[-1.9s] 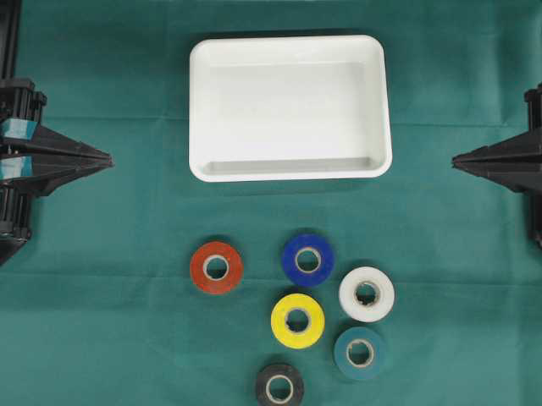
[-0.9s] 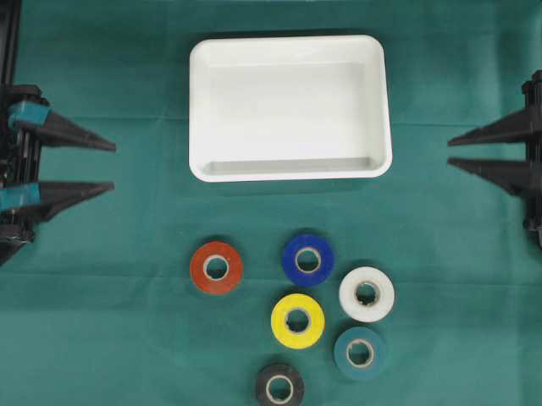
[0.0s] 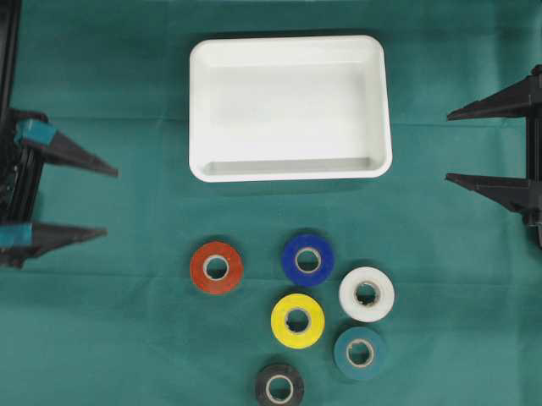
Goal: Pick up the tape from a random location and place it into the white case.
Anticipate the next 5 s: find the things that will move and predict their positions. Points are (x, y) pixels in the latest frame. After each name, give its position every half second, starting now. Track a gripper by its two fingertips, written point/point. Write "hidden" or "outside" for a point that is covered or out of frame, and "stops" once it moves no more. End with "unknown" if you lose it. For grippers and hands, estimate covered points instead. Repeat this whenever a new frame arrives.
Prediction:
left gripper: (118, 173)/(108, 232) (115, 210)/(97, 268) (205, 249)/(189, 311) (296, 289)/(281, 355) (375, 326)/(360, 391) (407, 344)/(390, 404) (405, 347)/(388, 404) (401, 346)/(382, 404) (396, 345)/(377, 404) (394, 344)/(375, 404) (390, 338)/(370, 397)
right gripper: (446, 117)/(445, 177) (443, 118)/(441, 178) (441, 119)/(439, 178) (439, 119)/(437, 178) (439, 118)/(437, 177) (438, 118)/(437, 177) (438, 120)/(437, 178) stops

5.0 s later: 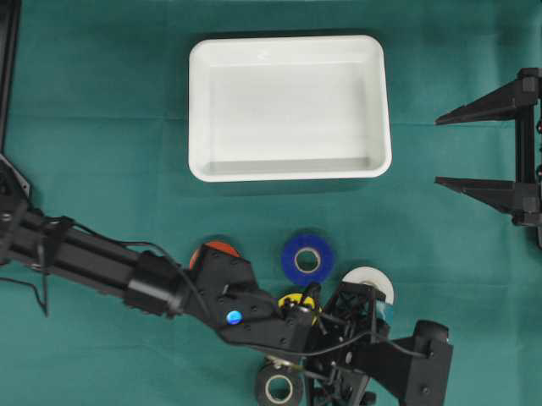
teal tape roll: hidden hidden (360, 353) (360, 353) (360, 353) (364, 354) (383, 359) (396, 366) (399, 367) (382, 362) (326, 346)
left gripper: (390, 338)/(370, 397) (381, 335)/(363, 391) (373, 330)/(355, 384) (368, 330)/(352, 379) (366, 335)/(354, 375) (373, 336)/(359, 377) (391, 339)/(376, 382) (404, 343)/(388, 390) (408, 344)/(391, 393) (390, 339)/(374, 387) (334, 323)/(318, 371)
right gripper: (435, 123)/(434, 180) (432, 124)/(431, 181) (425, 127)/(423, 183) stops

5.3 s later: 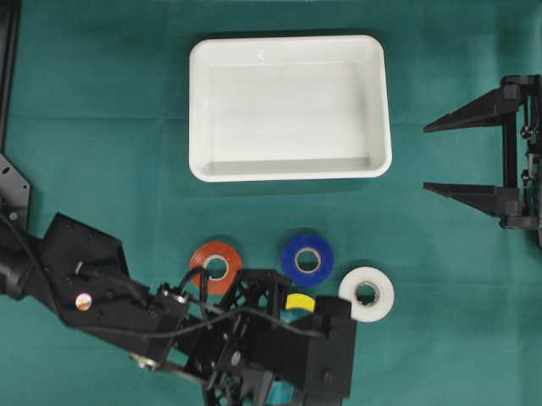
teal tape roll: (291, 337) (294, 232) (283, 107) (273, 58) (274, 59) (274, 61) (274, 83) (278, 106) (280, 110) (284, 118) (285, 121)
left gripper: (300, 313)/(284, 362) (296, 205)/(295, 255) (278, 83)/(290, 129) (265, 36)/(283, 80) (266, 37)/(285, 81) (266, 39)/(285, 83) (266, 62)/(285, 102) (268, 88)/(289, 125) (270, 90)/(292, 128) (268, 85)/(299, 137) (267, 95)/(295, 154)

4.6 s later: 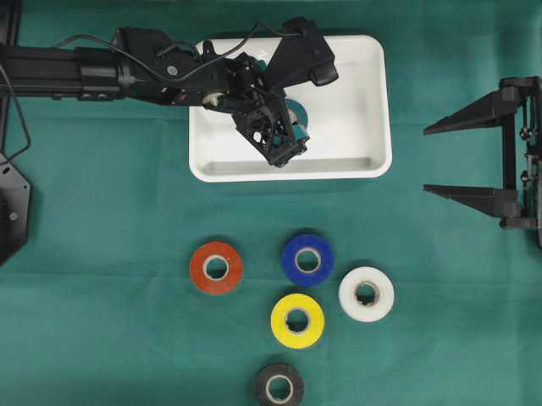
left gripper: (268, 83)/(301, 140) (266, 100)/(293, 160) (265, 117)/(284, 180) (256, 132)/(269, 197) (215, 139)/(223, 199) (174, 146)/(178, 201) (140, 151)/(140, 203) stops
right gripper: (423, 132)/(423, 188) (424, 131)/(424, 187) (426, 130)/(426, 187) (428, 128)/(428, 186) (433, 128)/(433, 185) (438, 127)/(437, 184) (442, 126)/(441, 184) (446, 211)/(465, 271) (445, 222)/(466, 280) (391, 253)/(411, 309) (335, 283)/(356, 339)

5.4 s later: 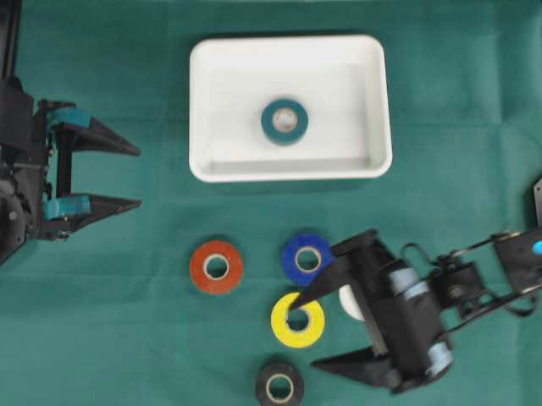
right gripper: (290, 308)/(311, 364) (280, 328)/(301, 383) (271, 349)/(292, 402) (269, 354)/(289, 404) (268, 354)/(289, 404) (268, 356)/(288, 404) (267, 357)/(286, 404) (269, 360)/(286, 404) (271, 364)/(286, 404) (273, 362)/(288, 402) (277, 353)/(292, 395)

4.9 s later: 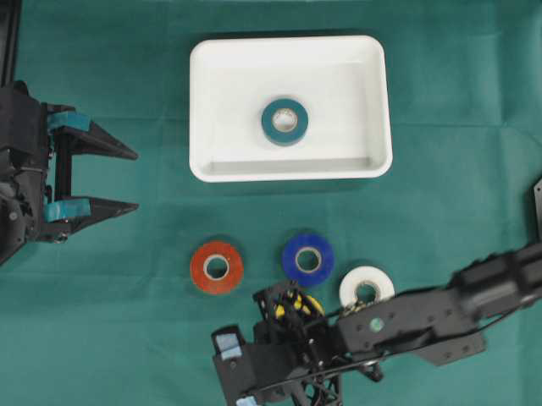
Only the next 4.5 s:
black tape roll: (282, 378) hidden hidden hidden hidden hidden (285, 57) (297, 51) (333, 71) (335, 73)
right gripper: (274, 357)/(290, 398) (286, 335)/(302, 380) (299, 322)/(315, 368) (299, 321)/(315, 368) (288, 255)/(298, 302) (284, 157)/(285, 204) (291, 33)/(279, 79) (304, 28)/(290, 73) (341, 48)/(328, 94) (343, 50)/(330, 96)

